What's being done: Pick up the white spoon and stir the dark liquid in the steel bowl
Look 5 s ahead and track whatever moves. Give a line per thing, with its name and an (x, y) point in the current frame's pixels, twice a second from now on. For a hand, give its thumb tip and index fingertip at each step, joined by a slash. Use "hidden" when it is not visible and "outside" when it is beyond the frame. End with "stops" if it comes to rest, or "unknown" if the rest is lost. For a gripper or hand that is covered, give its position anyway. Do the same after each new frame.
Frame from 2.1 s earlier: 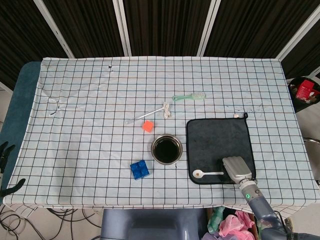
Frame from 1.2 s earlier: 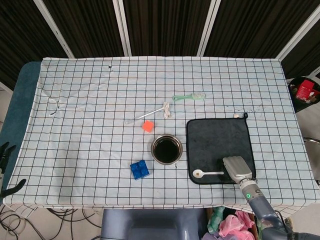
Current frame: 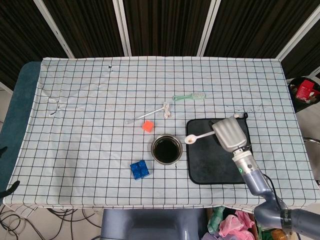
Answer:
white spoon: (199, 136) (185, 130) (173, 138) (169, 142) (169, 144) (168, 145) (168, 144) (171, 141) (175, 142) (177, 147) (171, 152)
left robot hand: (18, 182)/(6, 148) (11, 179)/(0, 146) (9, 177)/(0, 145) (10, 176)/(0, 144) (9, 176)/(0, 144) (8, 176)/(0, 144) (9, 176)/(0, 144) (10, 177)/(0, 145) stops
right robot hand: (217, 136)/(213, 128) (194, 129)/(190, 124) (180, 137)/(177, 133) (176, 142)/(173, 138) (175, 143)/(173, 140) (175, 144)/(172, 141) (174, 144)/(171, 140) (176, 140)/(172, 136) (180, 141)/(177, 137) (183, 146)/(180, 143) (177, 151)/(174, 147)

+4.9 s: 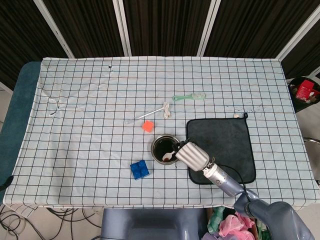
white spoon: (173, 152) (165, 149) (166, 140) (173, 140) (176, 146) (174, 154) (163, 152) (167, 142) (173, 149) (172, 156) (166, 152)
steel bowl of dark liquid: (166, 149) (165, 151) (165, 151) (165, 151) (165, 151) (165, 151) (161, 154) stops
right robot hand: (178, 151)/(175, 148) (169, 148)/(166, 144) (170, 139)/(168, 135) (178, 139)/(176, 134) (182, 145)/(179, 140) (179, 153)/(177, 149) (169, 152)/(166, 149) (174, 141)/(170, 137) (181, 148)/(178, 143) (179, 154)/(176, 150) (174, 149)/(171, 145)

